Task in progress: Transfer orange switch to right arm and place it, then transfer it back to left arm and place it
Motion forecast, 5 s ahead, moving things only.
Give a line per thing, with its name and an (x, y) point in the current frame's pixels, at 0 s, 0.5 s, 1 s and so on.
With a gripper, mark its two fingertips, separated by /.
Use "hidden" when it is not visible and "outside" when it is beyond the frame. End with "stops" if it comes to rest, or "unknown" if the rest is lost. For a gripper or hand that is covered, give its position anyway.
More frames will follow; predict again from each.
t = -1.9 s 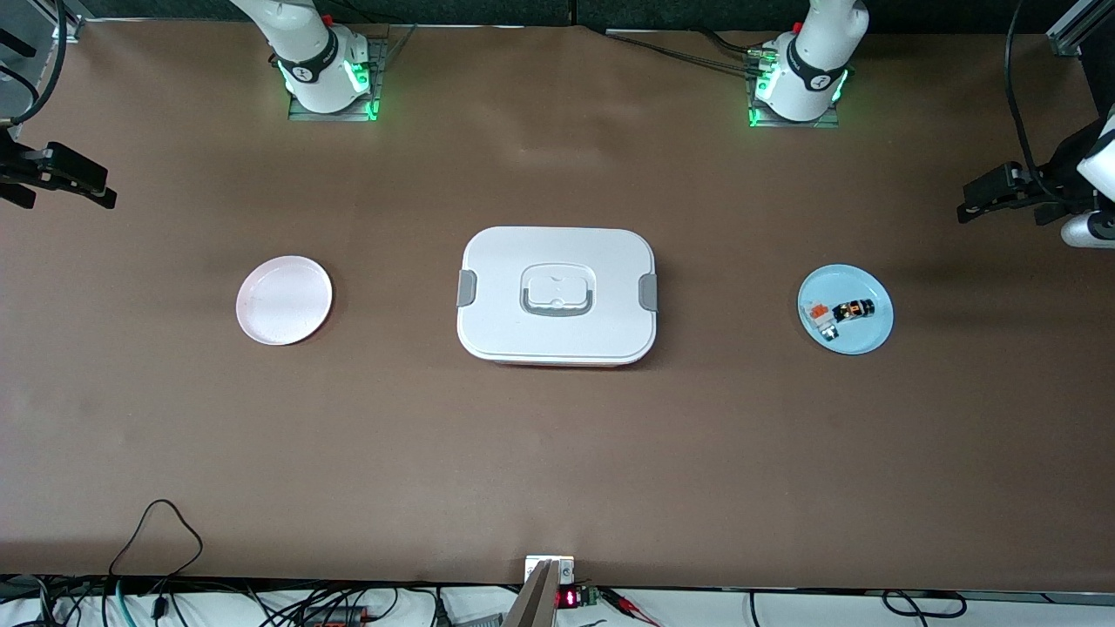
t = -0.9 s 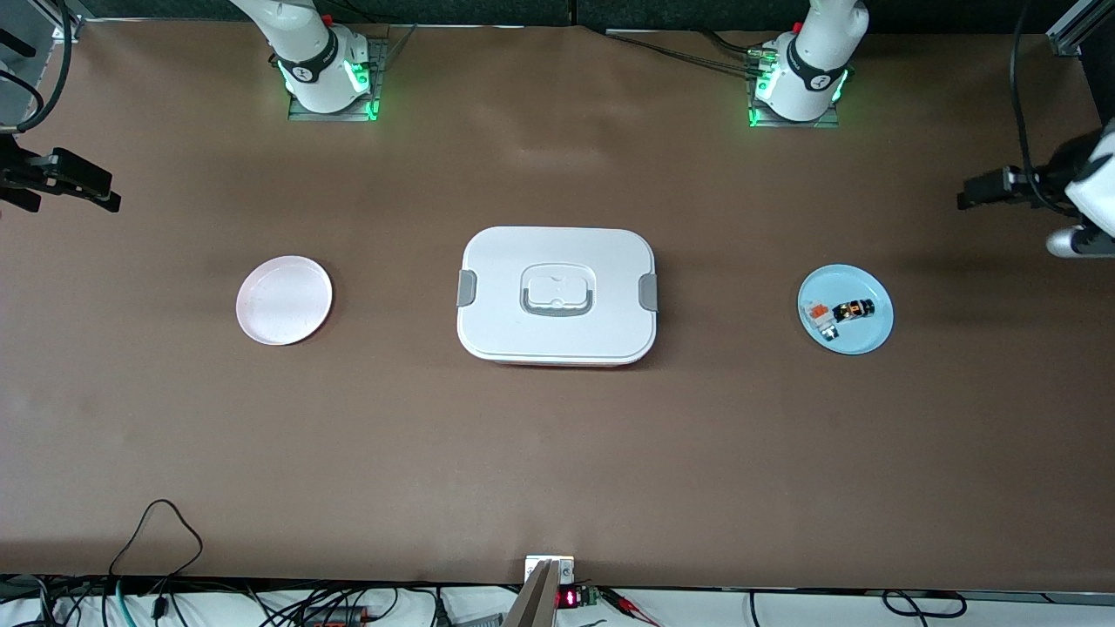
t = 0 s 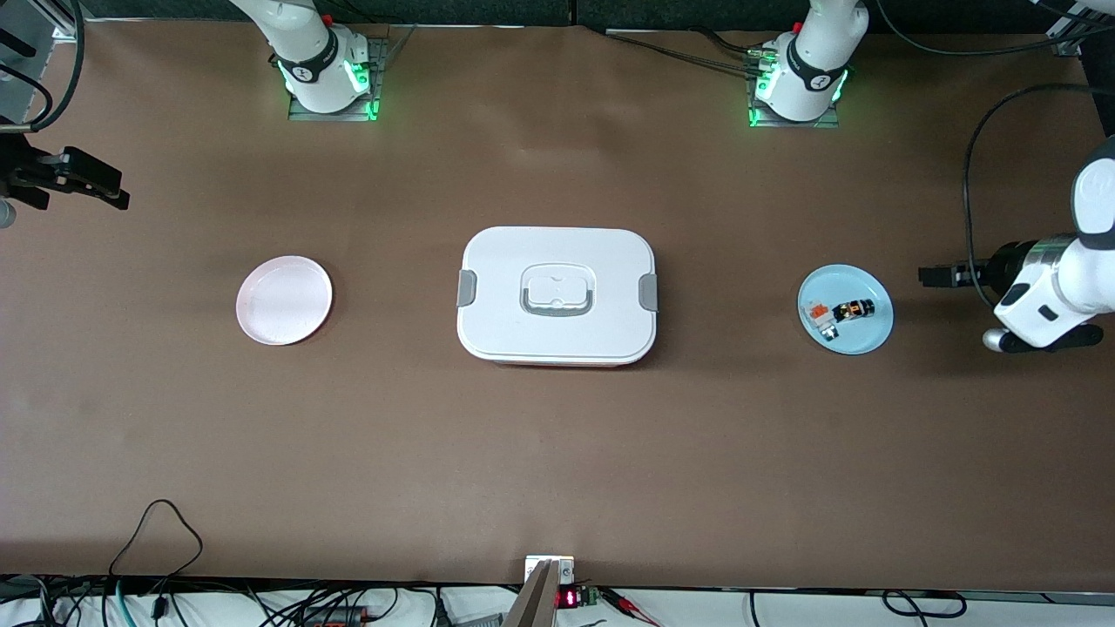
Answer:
black and orange switch: (854, 310) (854, 310) (854, 310) (852, 313) (848, 313) (847, 313) (865, 318) (874, 323) (871, 323) (864, 316) (829, 308)
robot's left gripper: (921, 276)/(978, 270) (878, 298)/(927, 291) (850, 316)/(894, 306) (840, 319)/(882, 307) (833, 312)/(874, 299) (832, 306)/(868, 294) (852, 309)/(872, 301) (862, 316)/(882, 308) (858, 316)/(878, 307) (852, 306)/(872, 296) (818, 303)/(838, 289)
robot's right gripper: (49, 202)/(122, 203) (47, 202)/(121, 203) (61, 191)/(132, 196) (57, 188)/(128, 193) (59, 186)/(130, 192) (83, 184)/(149, 187) (171, 194)/(218, 190) (223, 206)/(258, 198) (265, 209)/(291, 196) (279, 213)/(305, 200) (287, 214)/(311, 201)

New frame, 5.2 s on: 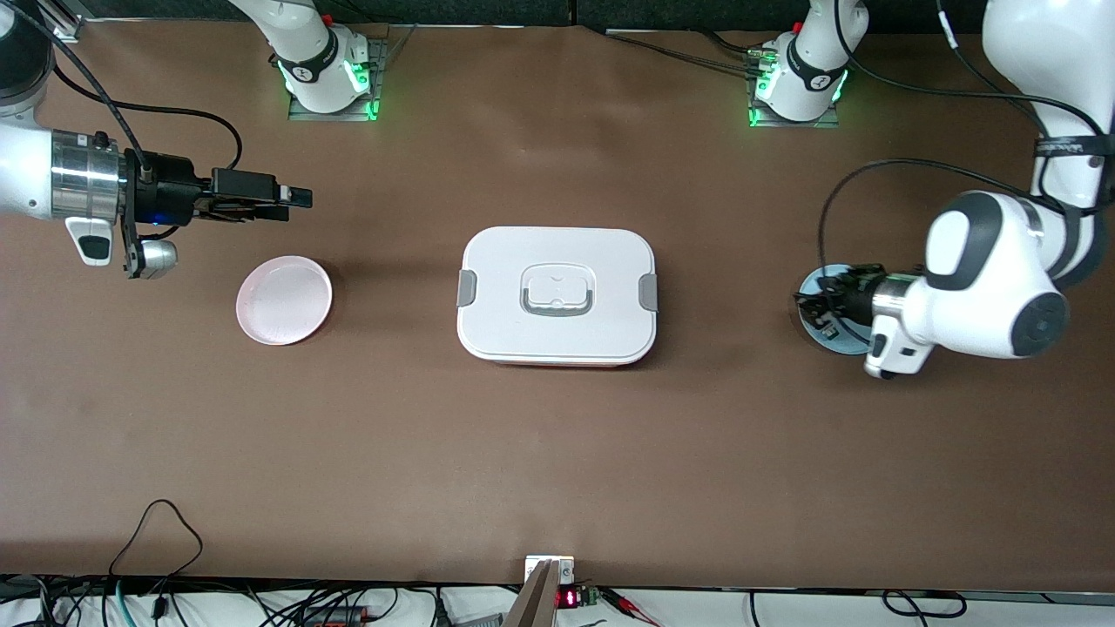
black and orange switch: (812, 305) (746, 286) (693, 269) (639, 253) (565, 219) (522, 204) (512, 208) (502, 212) (507, 221) stops
robot's left gripper: (794, 297)/(813, 283) (730, 281)/(747, 262) (683, 261)/(698, 237) (619, 249)/(633, 223) (545, 216)/(556, 188) (506, 203)/(514, 173) (495, 219)/(499, 187) (483, 217)/(486, 186) (491, 227)/(494, 196) stops
robot's right gripper: (289, 214)/(311, 200) (300, 210)/(314, 194) (325, 211)/(341, 195) (362, 211)/(382, 193) (372, 216)/(392, 198) (398, 226)/(419, 205) (413, 218)/(434, 192) (471, 200)/(499, 170) (476, 206)/(506, 180) (476, 220)/(505, 199) (492, 216)/(523, 195)

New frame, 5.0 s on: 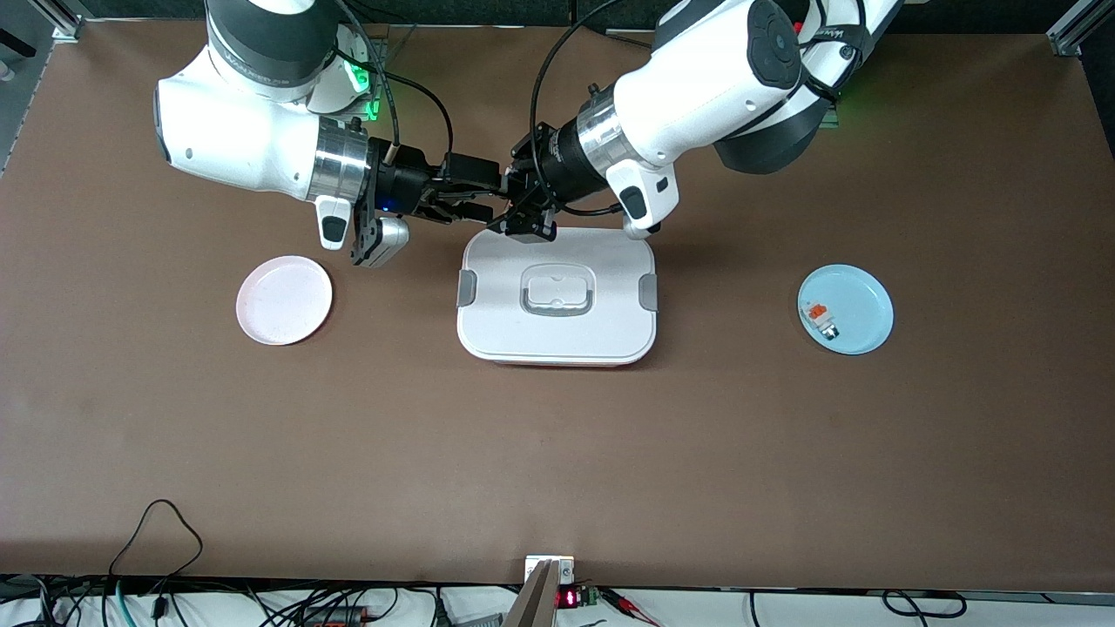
black and orange switch: (507, 221) (507, 220) (508, 219) (510, 216) (512, 214) (512, 214) (505, 220) (467, 233) (415, 247) (352, 259) (305, 270)
robot's left gripper: (491, 227)/(494, 196) (491, 227)/(494, 196) (490, 227)/(493, 196) (490, 227)/(493, 196) (493, 239)/(499, 186) (502, 229)/(521, 173) (565, 235)/(598, 185) (731, 301)/(766, 252) (841, 323)/(881, 279) (917, 314)/(967, 279) (978, 291)/(1041, 264)
robot's right gripper: (492, 216)/(523, 195) (494, 215)/(525, 194) (511, 209)/(530, 195) (516, 206)/(530, 196) (519, 204)/(533, 193) (516, 207)/(530, 196) (512, 213)/(525, 201) (476, 237)/(492, 224) (403, 244)/(421, 228) (331, 263)/(348, 244) (263, 275)/(277, 254)

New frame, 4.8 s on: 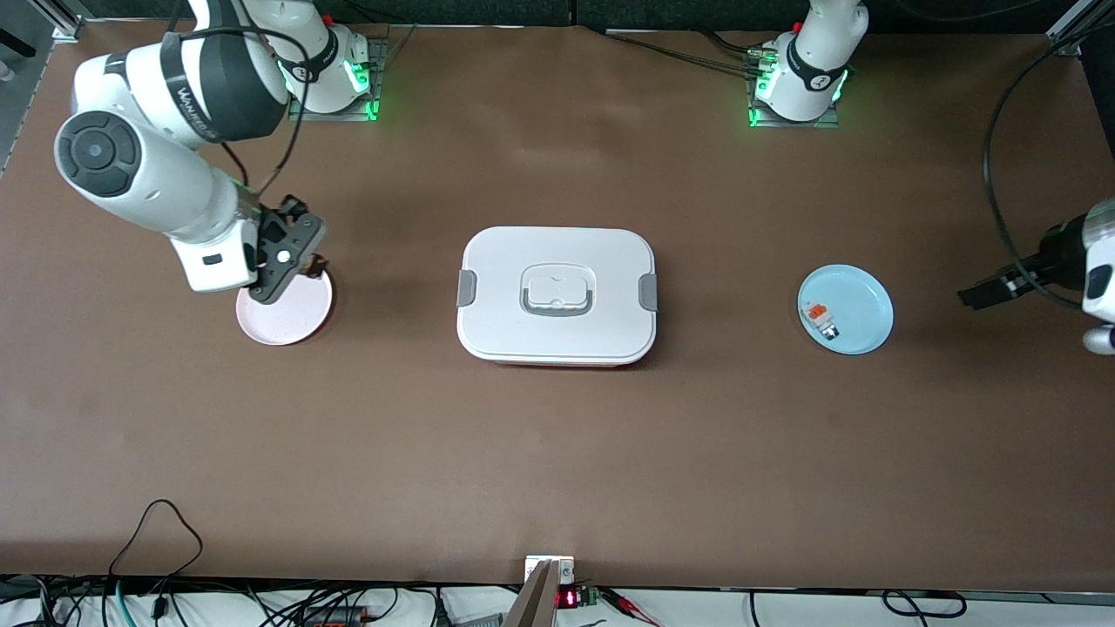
black and orange switch: (312, 266) (293, 276) (275, 286) (267, 291) (274, 297) (285, 299) stops
robot's left gripper: (962, 298)/(1021, 269) (994, 278)/(1062, 256) (1011, 244)/(1081, 226) (989, 238)/(1057, 222) (996, 231)/(1068, 221) (985, 231)/(1057, 222) stops
robot's right gripper: (291, 269)/(307, 249) (228, 287)/(240, 266) (240, 300)/(250, 279) (247, 303)/(253, 283) (256, 308)/(261, 289) (278, 313)/(282, 295) (274, 309)/(283, 281) (240, 332)/(259, 287) (222, 327)/(256, 279) (186, 262)/(240, 249) (89, 231)/(163, 234)

